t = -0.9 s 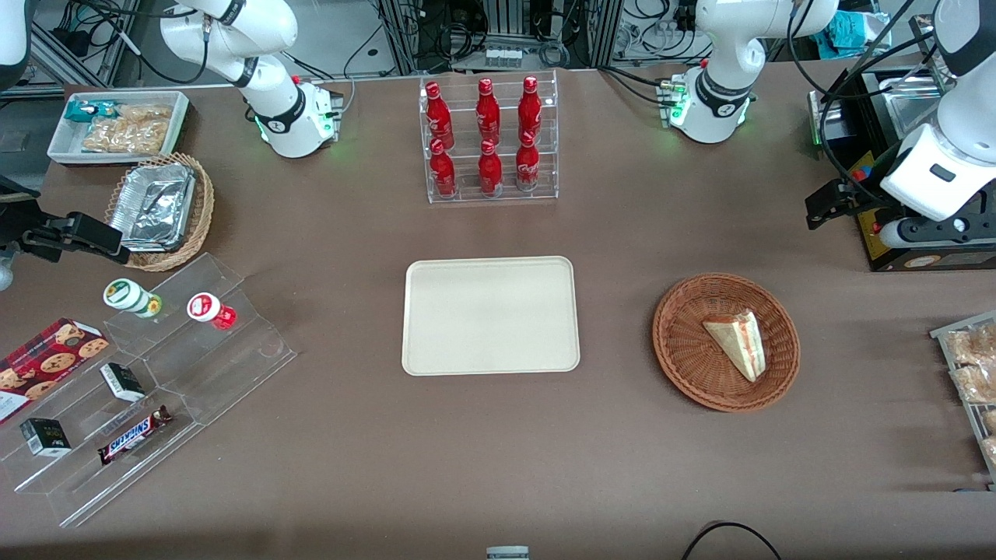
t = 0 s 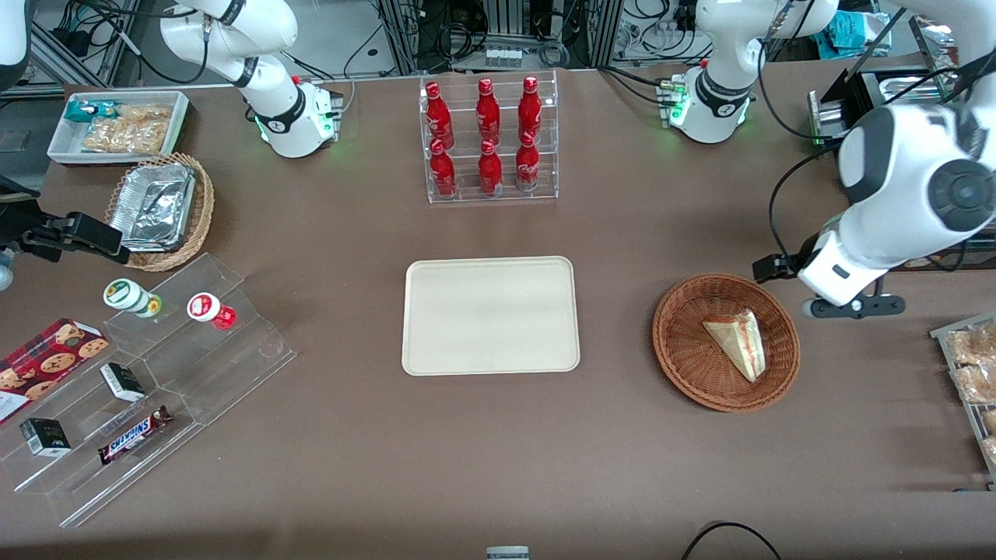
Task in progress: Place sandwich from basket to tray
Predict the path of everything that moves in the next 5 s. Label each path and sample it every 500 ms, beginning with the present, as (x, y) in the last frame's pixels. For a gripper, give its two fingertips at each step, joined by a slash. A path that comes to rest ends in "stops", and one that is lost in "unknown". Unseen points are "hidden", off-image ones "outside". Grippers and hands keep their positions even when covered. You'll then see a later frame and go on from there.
wrapped triangular sandwich: (739, 341) (739, 341) (739, 341) (739, 341) (736, 336) (679, 327) (579, 322) (510, 314) (485, 309) stops
gripper: (760, 278)/(812, 275) (739, 310)/(781, 298) (735, 335)/(766, 310) (726, 343)/(753, 320) (735, 329)/(745, 321) (674, 313)/(682, 310) (569, 311)/(577, 309) (498, 298)/(506, 297) (482, 295)/(490, 294) (467, 297)/(499, 295) (494, 286)/(539, 279)

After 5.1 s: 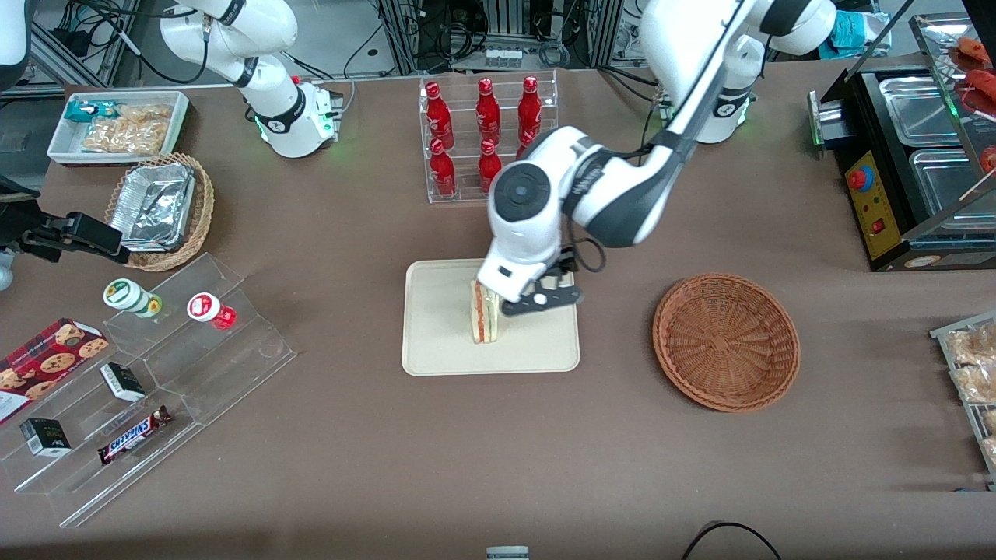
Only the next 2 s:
gripper: (511, 287)/(557, 277) (611, 298)/(660, 288) (710, 263)/(762, 258) (786, 225)/(844, 225) (832, 210)/(897, 209)

